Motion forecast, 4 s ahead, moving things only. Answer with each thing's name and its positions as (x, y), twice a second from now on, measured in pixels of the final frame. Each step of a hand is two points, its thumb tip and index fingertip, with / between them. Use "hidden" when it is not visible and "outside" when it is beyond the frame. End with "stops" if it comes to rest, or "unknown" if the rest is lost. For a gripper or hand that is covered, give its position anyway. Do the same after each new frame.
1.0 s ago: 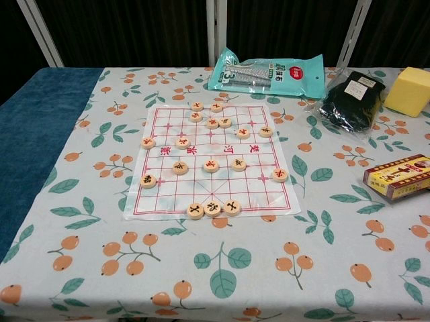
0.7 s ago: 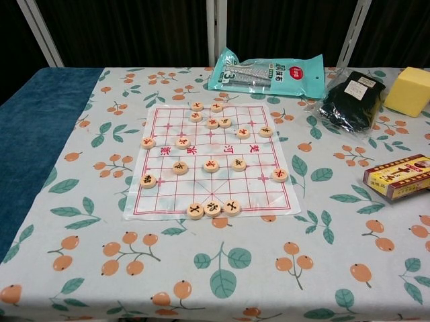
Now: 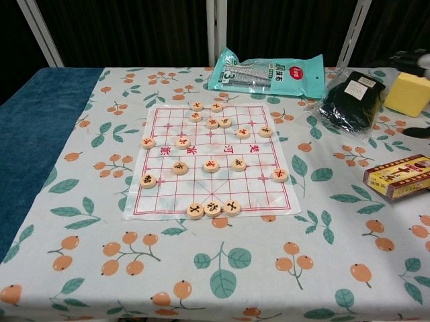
wooden xiangqi piece with black character: (266, 132) (266, 132) (266, 132) (266, 132) (266, 132) (258, 132) (255, 132) stops
right robot hand: (404, 131)/(373, 64) (289, 138)/(261, 95) (271, 138)/(251, 110) (270, 139)/(257, 122) (270, 138)/(260, 127) (262, 137)/(252, 126) (259, 137)/(246, 118) (285, 122)/(264, 79) (323, 100)/(300, 38)

